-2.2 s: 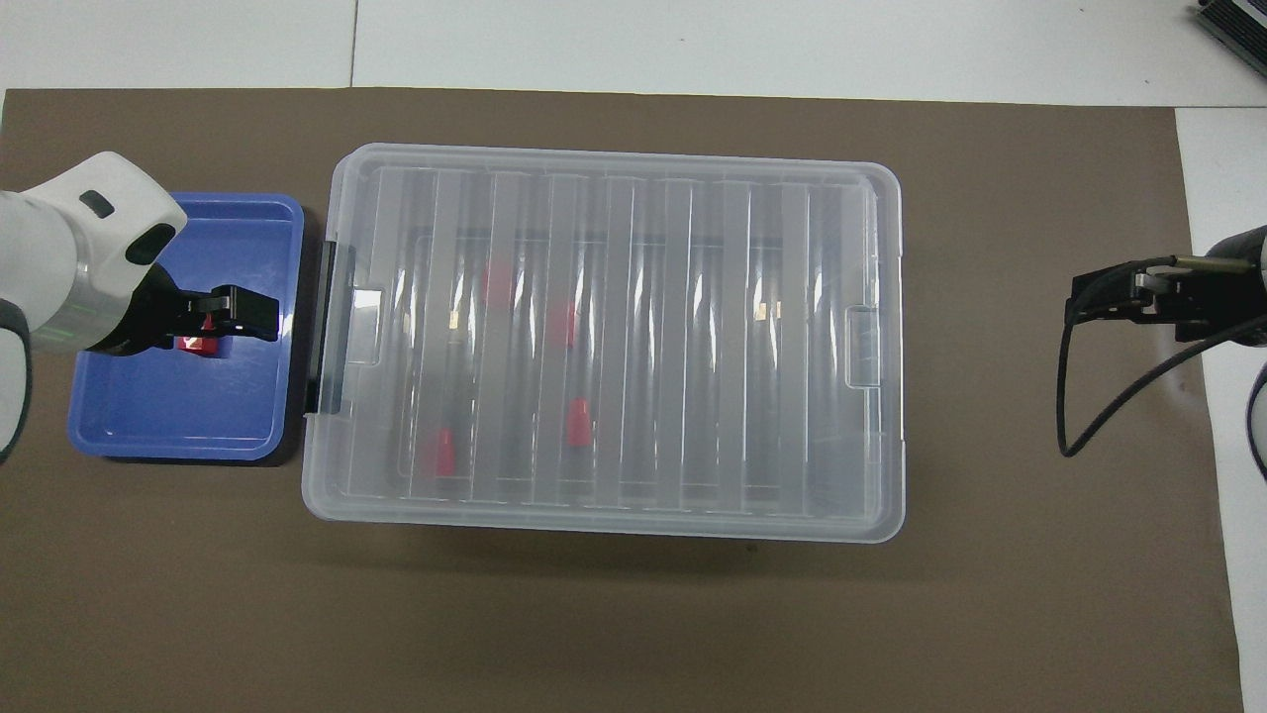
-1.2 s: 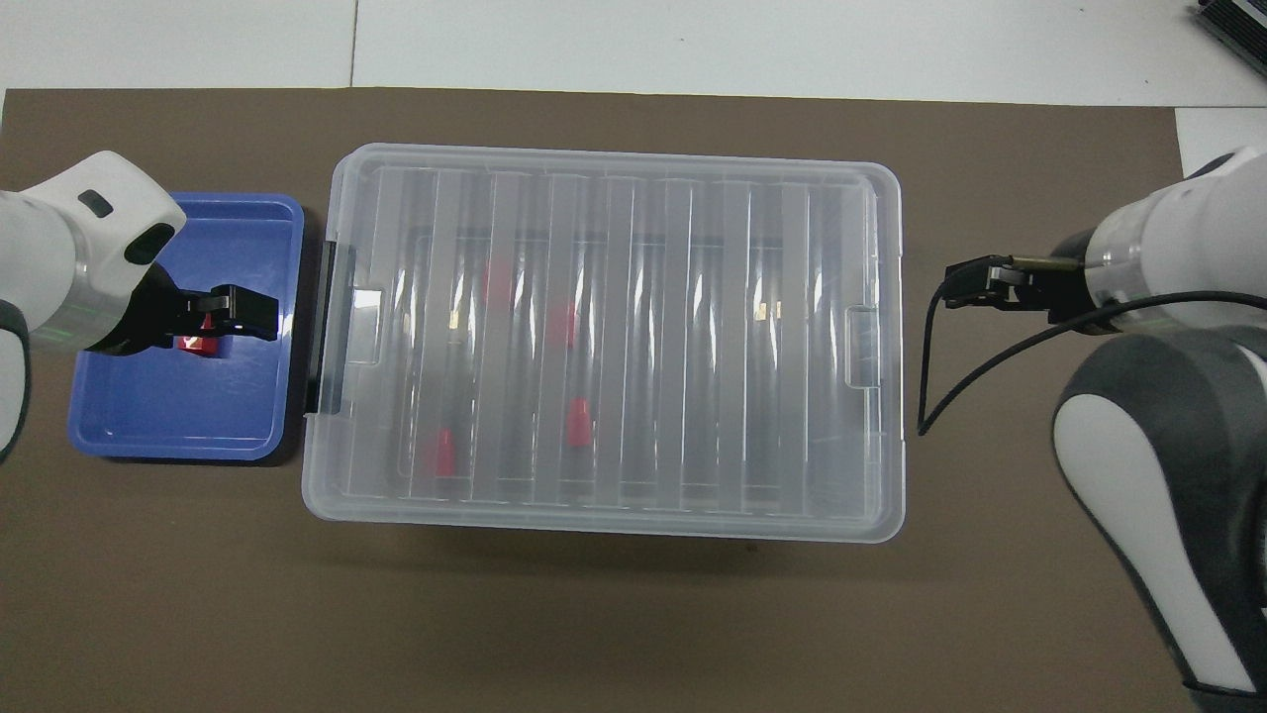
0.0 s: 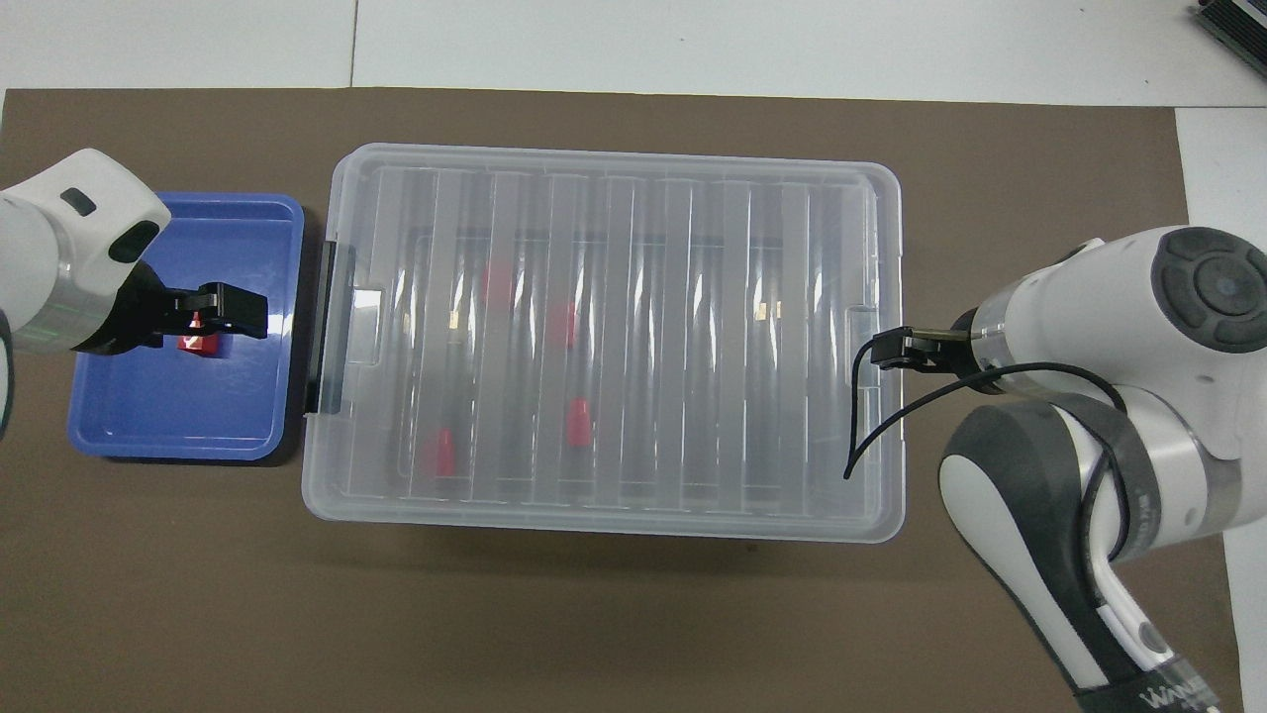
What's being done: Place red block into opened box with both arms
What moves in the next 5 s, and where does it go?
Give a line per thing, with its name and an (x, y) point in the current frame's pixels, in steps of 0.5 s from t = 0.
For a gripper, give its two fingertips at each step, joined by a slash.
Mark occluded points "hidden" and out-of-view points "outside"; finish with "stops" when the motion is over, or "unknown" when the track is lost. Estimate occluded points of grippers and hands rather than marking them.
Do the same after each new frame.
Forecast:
clear ribbed plastic lid: (610, 343) (614, 343) (614, 343) (622, 343) (656, 344) (749, 347) (805, 349) (826, 350) stops
robot's left gripper: (254, 323)/(157, 333) (254, 323)/(157, 333) (254, 323)/(157, 333) (244, 322)/(147, 334) (227, 320)/(130, 334) (175, 311)/(80, 318) (212, 314)/(132, 309) (206, 318)/(132, 313) (223, 322)/(153, 318) (222, 329)/(158, 325) (211, 332)/(186, 330)
robot's right gripper: (973, 369)/(889, 357) (985, 371)/(901, 362) (982, 361)/(900, 351) (978, 371)/(896, 361) (1001, 369)/(919, 366) (1101, 368)/(1020, 373) (1148, 369)/(1068, 380) (1168, 373)/(1087, 382) (1183, 372)/(1101, 380) (1187, 347)/(1093, 344) (1181, 334)/(1075, 319)

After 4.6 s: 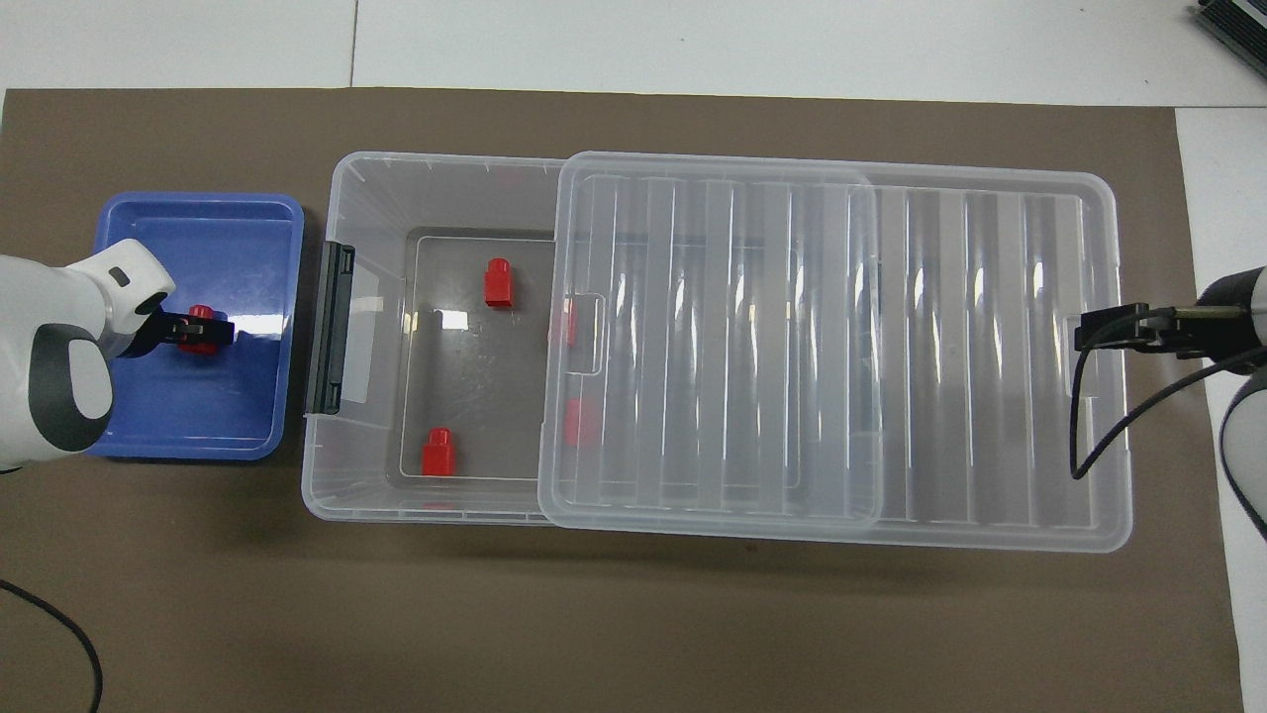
small red block: (198, 333) (189, 327) (181, 318) (218, 278) (360, 290) (443, 332) (468, 353) (477, 358) stops
robot's left gripper: (223, 331)/(160, 328) (211, 332)/(186, 330) (190, 321)/(164, 321) (236, 267)/(208, 279) (385, 273)/(358, 289) (475, 323)/(448, 334) (471, 347)/(444, 354) (490, 352)/(465, 357) (490, 359)/(466, 363) (492, 357)/(463, 363) (495, 331)/(442, 345)
robot's right gripper: (1181, 344)/(1086, 338) (1187, 333)/(1080, 317) (1198, 310)/(1088, 294) (1190, 342)/(1079, 328) (1167, 349)/(1054, 336) (1178, 350)/(1065, 335) (1188, 348)/(1075, 332) (1208, 345)/(1095, 330) (1210, 345)/(1097, 330) (1220, 348)/(1105, 332) (1227, 353)/(1112, 336)

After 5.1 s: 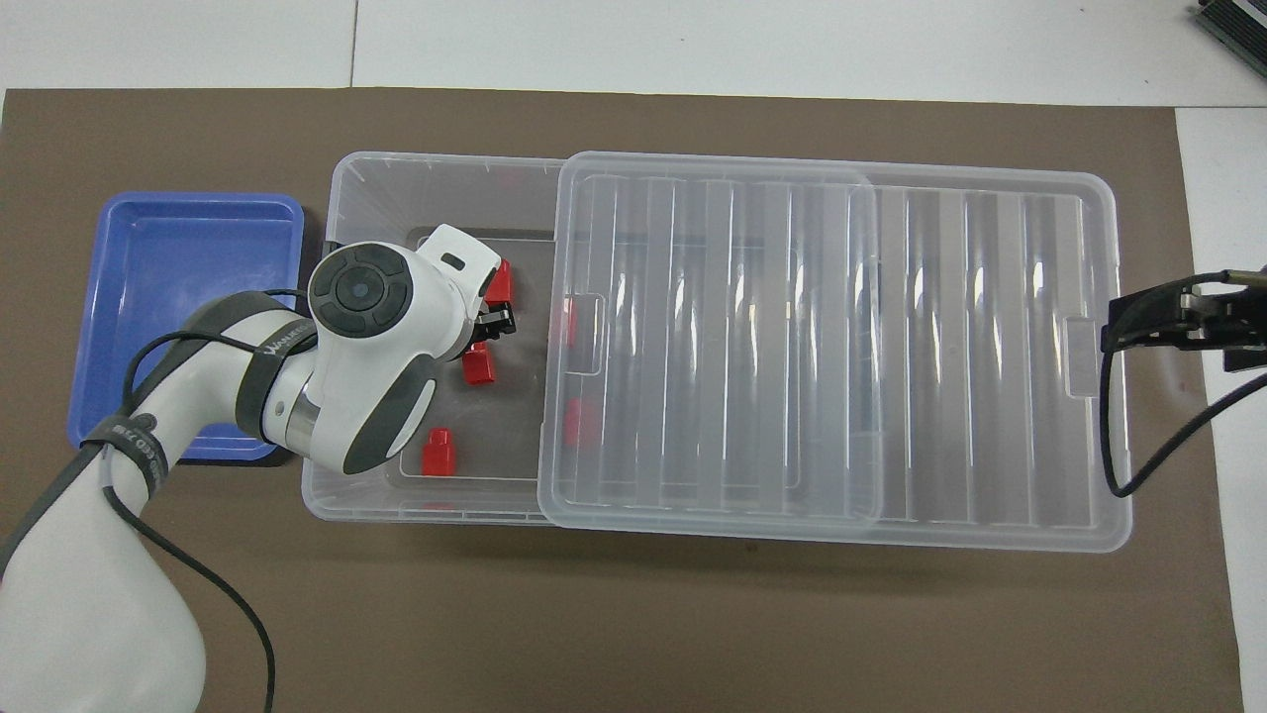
clear ribbed plastic lid: (835, 351) (835, 351) (835, 351) (835, 351) (835, 351) (821, 349) (760, 346) (662, 343) (612, 341) stops
robot's left gripper: (489, 326)/(435, 340) (423, 305)/(362, 325) (168, 311)/(77, 326) (122, 351)/(12, 362) (152, 363)/(45, 370) (182, 364)/(76, 366) (183, 362)/(76, 365) (184, 363)/(78, 365) (186, 363)/(79, 366) (189, 364)/(82, 366) (200, 365)/(93, 365)
robot's right gripper: (1228, 354)/(1113, 337) (1207, 352)/(1126, 339) (1176, 314)/(1175, 314) (1169, 331)/(1169, 331) (1163, 344)/(1162, 344) (1125, 354)/(1124, 353) (1048, 348)/(1047, 347) (957, 352)/(956, 352) (910, 349)/(909, 349) (913, 345)/(912, 345) (1028, 331)/(1000, 330)

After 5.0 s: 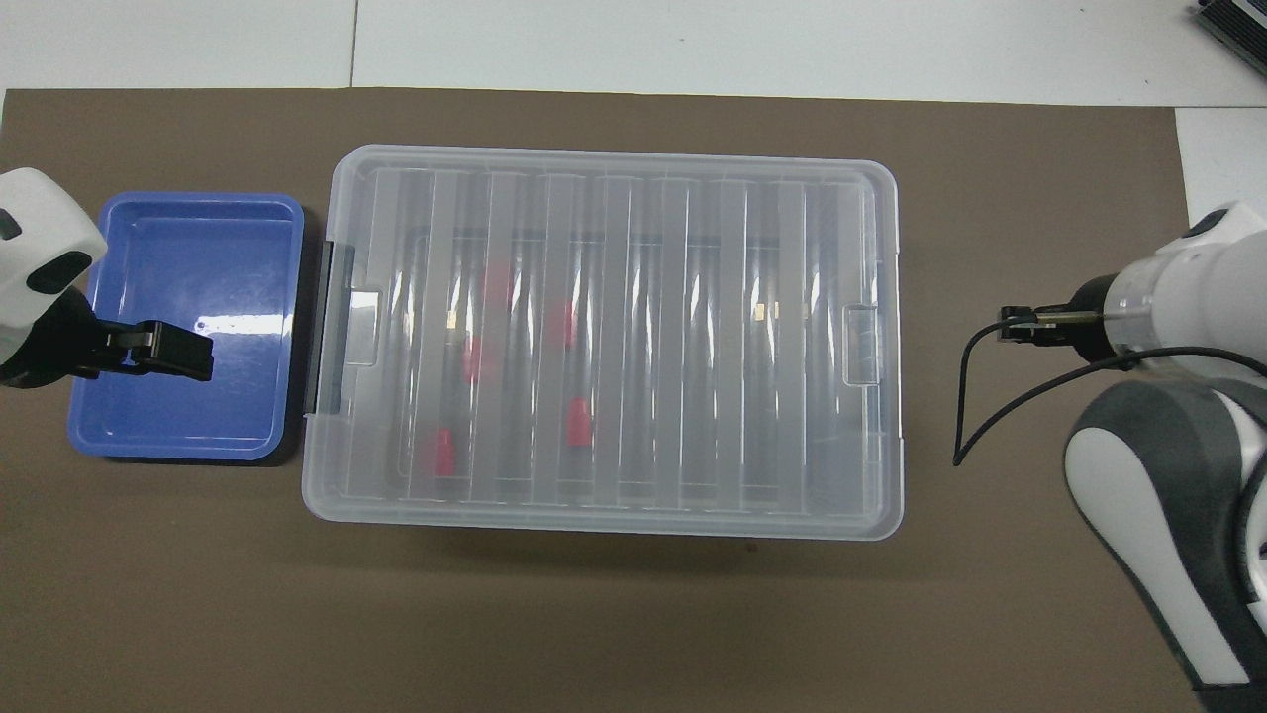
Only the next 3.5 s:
robot's right gripper: (1034, 330)/(1003, 329) (1197, 305)/(1095, 292) outside/(1172, 282) (1241, 313)/(1128, 297) (1225, 318)/(1113, 299) (1234, 324)/(1122, 303) (1213, 338)/(1102, 322) (1188, 340)/(1080, 327)

